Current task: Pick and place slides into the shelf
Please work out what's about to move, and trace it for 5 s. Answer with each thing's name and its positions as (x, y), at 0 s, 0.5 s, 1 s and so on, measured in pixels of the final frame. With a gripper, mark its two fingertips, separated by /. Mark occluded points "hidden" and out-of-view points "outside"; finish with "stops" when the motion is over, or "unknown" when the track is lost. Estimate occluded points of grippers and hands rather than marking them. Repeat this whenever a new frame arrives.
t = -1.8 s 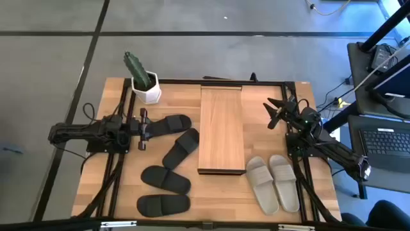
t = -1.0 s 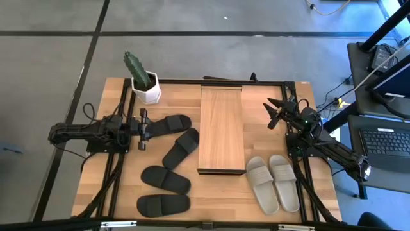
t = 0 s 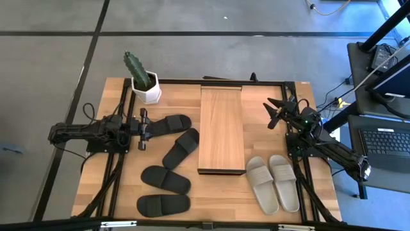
robot's right gripper: (264, 104)/(267, 99) (264, 104)/(267, 99) (264, 104)/(267, 99) (264, 104)/(267, 99) (264, 104)/(267, 99) (263, 105)/(266, 101) (267, 111)/(268, 104) (260, 113)/(261, 105) (261, 134)/(262, 127) (274, 166)/(277, 159) (286, 187)/(288, 179)

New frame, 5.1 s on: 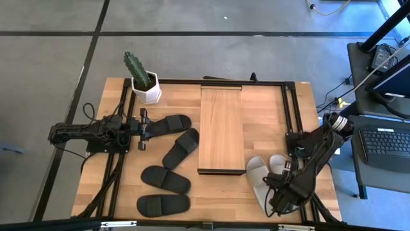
light grey slide sandal: (284, 183) (284, 183) (284, 183) (284, 183) (284, 183) (283, 182) (282, 181) (278, 170) (275, 150) (269, 133) (266, 123)
robot's right gripper: (286, 188)/(288, 180) (288, 188)/(289, 181) (284, 186)/(285, 178) (284, 186)/(285, 178) (283, 180)/(284, 173) (284, 175)/(284, 174) (285, 173)/(285, 173) (281, 164)/(282, 163) (284, 143)/(284, 142) (282, 126)/(283, 125) (271, 111)/(272, 111)

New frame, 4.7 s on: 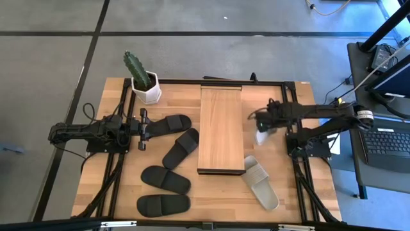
light grey slide sandal: (267, 126) (265, 122) (263, 118) (262, 115) stops
robot's right gripper: (275, 121)/(276, 121) (269, 108)/(269, 108) (262, 111)/(262, 111) (261, 111)/(264, 110) (262, 109)/(268, 106) (266, 105)/(269, 99) (260, 101)/(259, 95) (272, 111)/(273, 105) (260, 102)/(258, 96) (264, 100)/(264, 94) (264, 106)/(265, 101)

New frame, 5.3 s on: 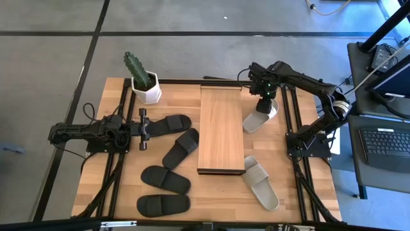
light grey slide sandal: (261, 115) (261, 115) (261, 115) (261, 115) (260, 116) (255, 116) (250, 116) (248, 116) stops
robot's right gripper: (263, 106)/(265, 101) (264, 108)/(266, 103) (273, 113)/(276, 108) (271, 104)/(275, 99) (274, 115)/(278, 111) (269, 118)/(273, 114) (265, 118)/(268, 114) (264, 113)/(268, 109) (260, 123)/(262, 118) stops

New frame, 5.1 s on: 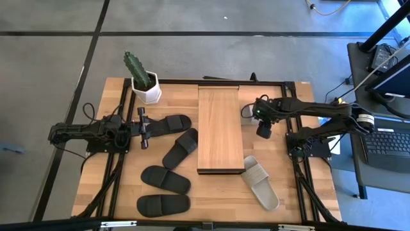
light grey slide sandal: (246, 116) (246, 116) (246, 116) (246, 116) (246, 116) (246, 116) (246, 115) (246, 115) (245, 119) (243, 126) (242, 132)
robot's right gripper: (261, 124)/(263, 119) (262, 124)/(264, 118) (263, 124)/(265, 119) (265, 122)/(266, 116) (267, 123)/(266, 117) (268, 127)/(267, 121) (262, 122)/(261, 116) (262, 120)/(262, 120) (265, 124)/(265, 124) (259, 134)/(259, 134) (258, 140)/(258, 139)

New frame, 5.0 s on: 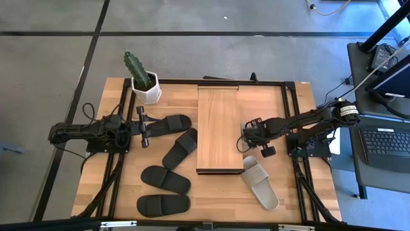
light grey slide sandal: (242, 132) (242, 133) (241, 133) (240, 133) (234, 133) (234, 133) (233, 133) (229, 133) (223, 134) stops
robot's left gripper: (162, 121)/(163, 128) (162, 121)/(163, 128) (162, 121)/(163, 128) (162, 121)/(163, 128) (162, 121)/(163, 128) (162, 121)/(163, 128) (162, 121)/(163, 128) (162, 121)/(163, 128) (162, 121)/(163, 128) (162, 122)/(163, 128) (162, 132)/(161, 139)
robot's right gripper: (258, 140)/(258, 139) (259, 144)/(257, 141) (266, 139)/(265, 133) (268, 134)/(267, 129) (257, 131)/(256, 126) (248, 133)/(248, 128) (257, 132)/(256, 127) (252, 132)/(252, 127) (248, 138)/(247, 133) (252, 136)/(252, 130) (245, 129)/(245, 124)

